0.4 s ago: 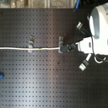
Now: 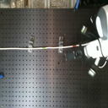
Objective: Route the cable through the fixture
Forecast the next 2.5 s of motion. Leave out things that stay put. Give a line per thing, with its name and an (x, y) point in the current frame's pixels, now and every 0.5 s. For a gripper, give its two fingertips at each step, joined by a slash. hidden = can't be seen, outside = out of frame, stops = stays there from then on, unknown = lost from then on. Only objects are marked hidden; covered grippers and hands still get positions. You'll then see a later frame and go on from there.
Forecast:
white cable with colored marks: (53, 48) (54, 48) (54, 48) (53, 48) (52, 48) (51, 47)
robot's right gripper: (96, 49)/(97, 49) (99, 49)/(100, 49) (99, 49)/(100, 48) (96, 48)/(97, 47) (92, 49)/(93, 48) (89, 48)/(90, 47)

